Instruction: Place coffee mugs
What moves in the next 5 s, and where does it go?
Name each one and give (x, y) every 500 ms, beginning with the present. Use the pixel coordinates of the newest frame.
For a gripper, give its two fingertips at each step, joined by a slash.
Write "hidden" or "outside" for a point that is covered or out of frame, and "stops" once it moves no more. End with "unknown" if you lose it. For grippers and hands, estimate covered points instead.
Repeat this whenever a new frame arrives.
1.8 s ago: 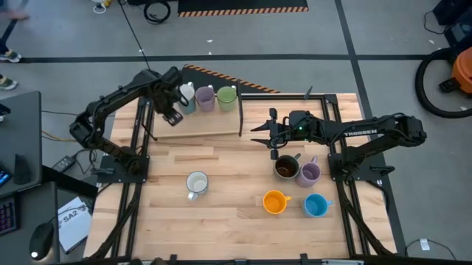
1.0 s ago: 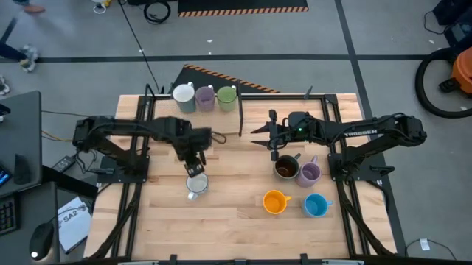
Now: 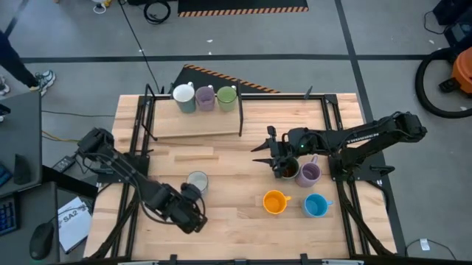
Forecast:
robot's left gripper: (194, 210)/(198, 214) (196, 207)/(201, 210) (190, 199)/(195, 203) (180, 188)/(185, 192) (188, 198)/(193, 202) (205, 178)/(210, 181) (203, 180)/(208, 184) (202, 181)/(205, 183) (199, 188)/(199, 189) (194, 189)/(194, 190) (198, 184)/(198, 185)
robot's right gripper: (252, 160)/(251, 152) (252, 160)/(251, 152) (253, 162)/(251, 154) (253, 162)/(251, 154) (252, 162)/(251, 153) (252, 162)/(251, 153) (253, 163)/(252, 155) (253, 163)/(251, 155) (253, 164)/(252, 155) (256, 171)/(253, 162) (256, 170)/(254, 162)

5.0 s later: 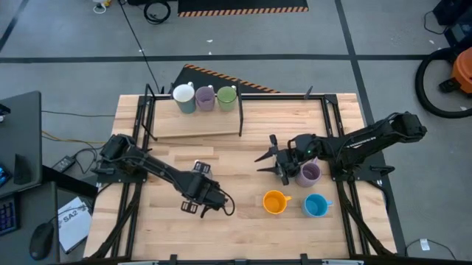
white patterned mug: (201, 179) (198, 169) (192, 163) (187, 159) hidden hidden hidden hidden hidden (176, 166) hidden
robot's left gripper: (198, 184)/(198, 185) (195, 176)/(195, 176) (191, 171)/(191, 171) (188, 168)/(188, 168) (194, 168)/(194, 168) (197, 166)/(198, 171) (196, 165)/(199, 169) (197, 166)/(199, 171) (191, 173)/(191, 173) (173, 172)/(173, 172) (169, 161)/(169, 161)

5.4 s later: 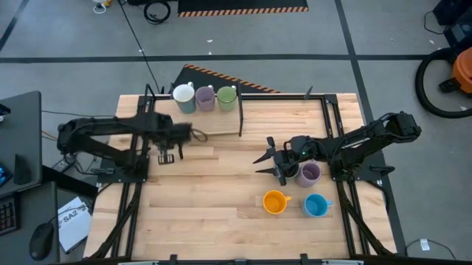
white patterned mug: hidden (167, 112) (165, 106) (163, 103) (163, 101) (163, 100) (163, 99) (163, 99) (163, 99) (163, 99) hidden
robot's left gripper: (169, 142)/(169, 142) (167, 125)/(167, 126) (163, 111)/(163, 111) (164, 110)/(164, 110) (163, 106)/(163, 106) (165, 103)/(165, 103) (165, 104)/(165, 105) (165, 103)/(166, 104) (166, 102)/(167, 105) (166, 98)/(167, 102) (181, 105)/(181, 109)
robot's right gripper: (255, 172)/(253, 164) (253, 159)/(251, 151) (253, 145)/(252, 137) (254, 141)/(253, 133) (254, 142)/(253, 133) (254, 143)/(252, 135) (254, 144)/(252, 136) (254, 144)/(252, 136) (254, 144)/(252, 136) (254, 144)/(252, 136) (253, 138)/(253, 130)

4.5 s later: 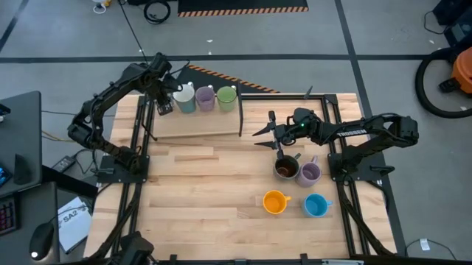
dark gray mug with brown interior: (286, 167) (286, 167) (286, 167) (286, 167) (286, 167) (286, 167) (282, 167) (275, 166) (273, 165) stops
robot's left gripper: (166, 98)/(167, 102) (181, 105)/(181, 109) (206, 133)/(207, 137) (217, 143)/(217, 147) (220, 142)/(220, 147) (219, 152)/(220, 156) (228, 155)/(229, 160) stops
robot's right gripper: (254, 144)/(252, 136) (253, 138)/(253, 130) (254, 141)/(253, 134) (264, 140)/(264, 132) (291, 150)/(291, 143) (301, 158)/(301, 150) (304, 161)/(303, 153) (282, 156)/(283, 148) (277, 148)/(278, 140) (288, 152)/(288, 145) (272, 149)/(272, 142)

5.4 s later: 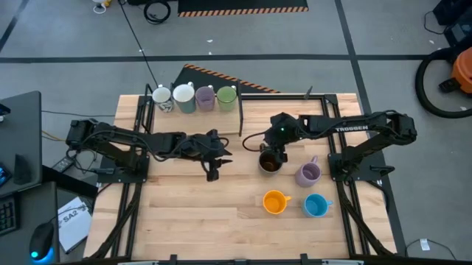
robot's left gripper: (232, 155)/(232, 160) (243, 147)/(244, 152) (237, 152)/(238, 157) (239, 155)/(240, 160) (249, 152)/(249, 157) (253, 149)/(253, 157) (256, 150)/(255, 157) (257, 158)/(256, 165) (258, 161)/(257, 164) (257, 163)/(257, 164) (252, 165)/(252, 167)
robot's right gripper: (265, 148)/(264, 141) (269, 144)/(269, 137) (262, 146)/(262, 139) (261, 143)/(261, 136) (271, 144)/(271, 137) (272, 151)/(272, 144) (276, 157)/(276, 149) (278, 162)/(277, 154) (280, 160)/(278, 152) (281, 157)/(280, 150) (284, 152)/(283, 144)

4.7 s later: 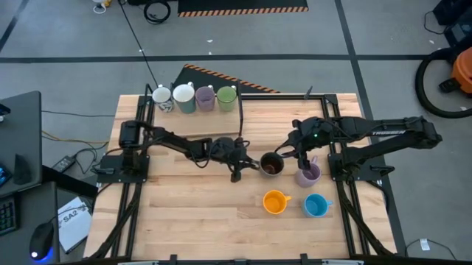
dark gray mug with brown interior: (271, 164) (260, 163) (249, 162) (239, 161) (236, 159) (230, 147) (214, 135) (202, 132) (202, 128) (211, 126) (221, 125)
robot's left gripper: (255, 163)/(255, 165) (249, 167)/(250, 169) (235, 163)/(236, 164) (225, 160)/(226, 162) (223, 158)/(224, 159) (218, 148)/(219, 150) (203, 137)/(204, 139) (190, 139)/(191, 140) (191, 134)/(193, 135) (206, 139)/(208, 140) (217, 132)/(219, 133)

